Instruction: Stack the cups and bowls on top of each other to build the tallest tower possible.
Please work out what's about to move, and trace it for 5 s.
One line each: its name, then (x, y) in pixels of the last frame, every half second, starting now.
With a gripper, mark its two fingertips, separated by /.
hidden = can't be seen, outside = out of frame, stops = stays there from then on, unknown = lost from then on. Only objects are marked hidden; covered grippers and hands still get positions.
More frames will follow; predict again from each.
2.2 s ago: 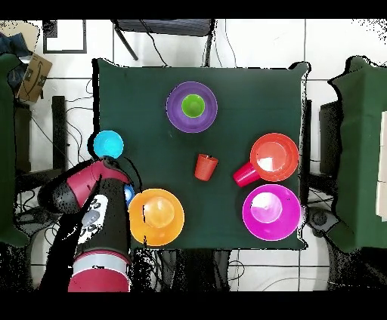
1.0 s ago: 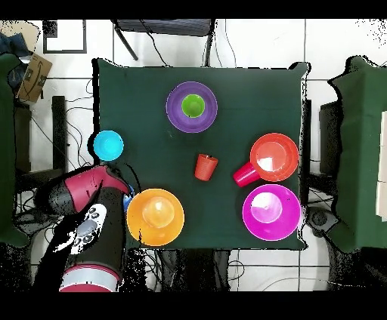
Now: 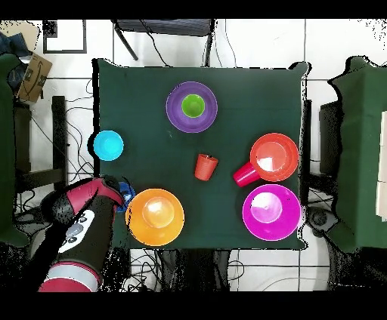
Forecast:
dark blue cup: (120, 196) (120, 196) (120, 196) (120, 196) (120, 196) (120, 196) (120, 196) (121, 195) (125, 195) (129, 193) (134, 184)
gripper: (113, 190)/(124, 192) (116, 192)/(127, 194) (113, 188)/(124, 191) (108, 180)/(119, 184) (104, 179)/(115, 182) (101, 182)/(111, 185) (100, 192)/(110, 194) (107, 198)/(117, 200) (111, 197)/(121, 199) (117, 193)/(117, 193) (120, 178)/(120, 178)

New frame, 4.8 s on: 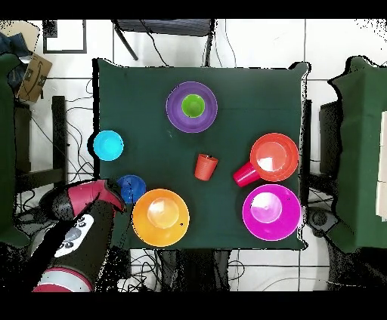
dark blue cup: (131, 189) (138, 178) (136, 167) hidden (173, 124) (180, 117) hidden hidden hidden hidden hidden
gripper: (117, 186)/(117, 186) (123, 174)/(123, 174) (123, 163)/(123, 163) (137, 139)/(137, 139) (161, 115)/(161, 115) (169, 107)/(169, 107) (171, 103)/(171, 103) (174, 102)/(174, 102) (177, 102)/(177, 102) (181, 102)/(181, 102) (187, 102)/(187, 102)

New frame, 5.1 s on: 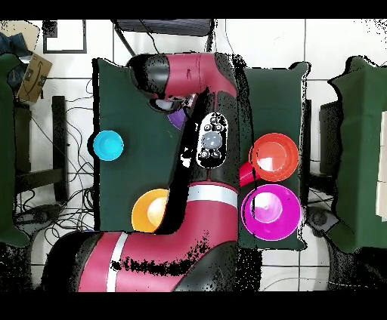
gripper: (187, 102)/(187, 102) (187, 102)/(187, 102) (186, 103)/(186, 103) (183, 103)/(183, 103) (178, 100)/(183, 102) (174, 99)/(186, 102) (175, 99)/(186, 103) (173, 98)/(185, 102) (173, 95)/(185, 99) (172, 88)/(185, 93) (163, 108)/(177, 113)

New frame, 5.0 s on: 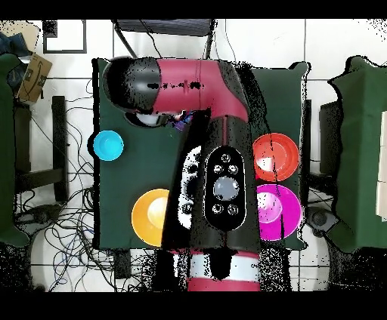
gripper: (163, 108)/(177, 113) (173, 129)/(187, 133) (186, 137)/(200, 140) (183, 138)/(197, 140) (170, 148)/(184, 150) (163, 152)/(177, 154) (164, 150)/(177, 152) (169, 143)/(182, 144) (171, 128)/(184, 130) (177, 125)/(190, 127) (194, 131)/(207, 133)

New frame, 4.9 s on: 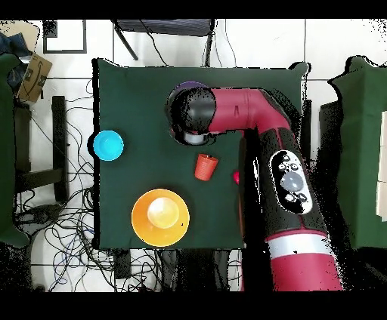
gripper: (187, 128)/(201, 130) (212, 134)/(225, 136) (217, 133)/(229, 134) (211, 131)/(223, 132) (207, 128)/(219, 129) (204, 127)/(216, 128) (211, 129)/(223, 130) (218, 127)/(230, 127) (235, 129)/(247, 129) (254, 137)/(266, 136) (255, 142)/(267, 142)

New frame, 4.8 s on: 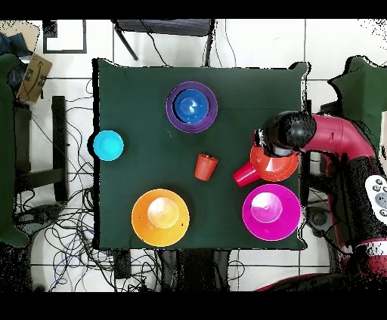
gripper: (257, 141)/(268, 140) (252, 141)/(264, 141) (249, 139)/(261, 138) (245, 143)/(256, 142) (248, 147)/(259, 145) (256, 155)/(267, 152) (256, 163)/(267, 161) (252, 167)/(263, 166) (248, 166)/(259, 164) (238, 155)/(249, 152) (234, 159)/(245, 155)

